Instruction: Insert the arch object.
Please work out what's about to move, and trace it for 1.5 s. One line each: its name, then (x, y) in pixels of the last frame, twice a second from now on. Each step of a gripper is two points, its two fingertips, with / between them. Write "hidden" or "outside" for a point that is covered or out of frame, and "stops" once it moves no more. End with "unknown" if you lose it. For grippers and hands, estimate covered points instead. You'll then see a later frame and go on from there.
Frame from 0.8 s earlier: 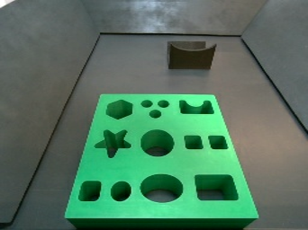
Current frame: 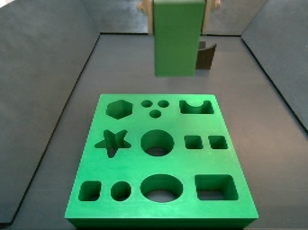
green arch block: (177, 35) (188, 63) (196, 78) (202, 94)
robot gripper: (151, 34)/(205, 35) (165, 64)/(212, 63) (175, 79)/(218, 78) (182, 95)/(222, 94)

